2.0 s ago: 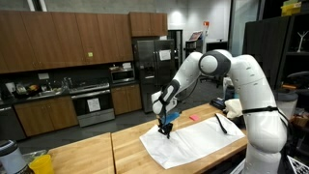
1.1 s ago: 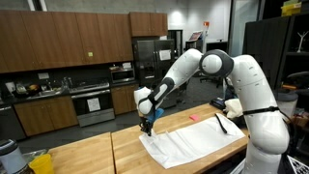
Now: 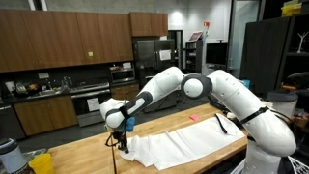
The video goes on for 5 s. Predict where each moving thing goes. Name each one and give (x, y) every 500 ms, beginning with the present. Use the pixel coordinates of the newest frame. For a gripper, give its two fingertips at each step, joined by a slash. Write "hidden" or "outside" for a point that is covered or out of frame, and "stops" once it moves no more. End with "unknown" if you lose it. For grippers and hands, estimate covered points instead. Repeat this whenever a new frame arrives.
white cloth with black trim: (183, 143) (178, 144) (170, 145) (166, 146) (163, 147) stops
gripper: (128, 152)/(128, 152) (119, 159)/(119, 159) (104, 154)/(104, 154) (102, 151)/(101, 154) (113, 141)/(109, 148) (120, 135)/(111, 141) (130, 133)/(120, 139) (137, 132)/(127, 138) (139, 133)/(130, 141) (149, 129)/(141, 138) (151, 129)/(143, 138)

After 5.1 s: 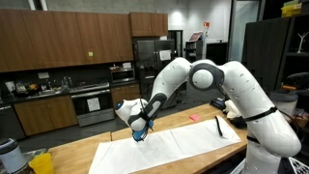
gripper: (152, 130)/(143, 139) (163, 140)/(152, 147) (161, 140)/(151, 147) (152, 144)/(139, 148) (148, 143)/(137, 142) (157, 149)/(145, 149) (176, 147)/(163, 153) (180, 143)/(168, 150) (183, 142)/(173, 152) (186, 131)/(181, 144) (182, 122)/(181, 135)

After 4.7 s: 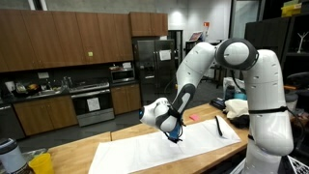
gripper: (185, 127)/(181, 140) (181, 121)/(181, 133) (187, 120)/(185, 132) (196, 118)/(193, 130) (194, 118)/(192, 130) (185, 114)/(188, 126) (178, 103)/(181, 114) (190, 93)/(189, 104) (196, 95)/(193, 105) (198, 96)/(194, 105) (224, 100)/(217, 106)

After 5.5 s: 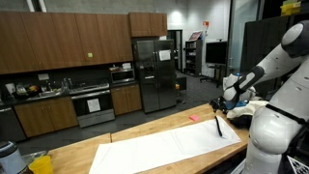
gripper: (225, 111)/(215, 112) (222, 120)/(211, 117) (227, 129)/(215, 124) (227, 125)/(216, 125) (231, 120)/(221, 125) (232, 129)/(221, 132) (229, 126)/(218, 128) (224, 126)/(214, 129) (223, 132)/(213, 133) (223, 134)/(215, 134) (221, 133)/(219, 133)

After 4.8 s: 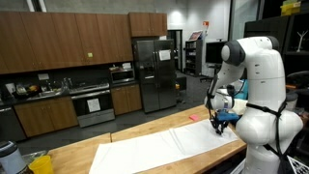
white cloth with black trim: (162, 147) (162, 146) (164, 145) (167, 145) (169, 146) stops
gripper: (222, 133)/(217, 133) (220, 131)/(220, 131) (231, 119)/(231, 119) (247, 115)/(244, 116) (247, 115)/(243, 116) (234, 111)/(227, 115) (214, 115)/(207, 121) (207, 123)/(201, 128) (203, 127)/(200, 129) (200, 127)/(200, 127) (196, 122)/(196, 122)

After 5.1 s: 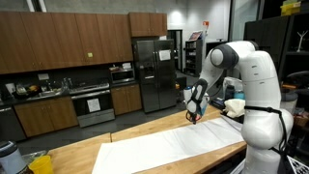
gripper: (195, 123)/(195, 124) (187, 130)/(187, 130) stops

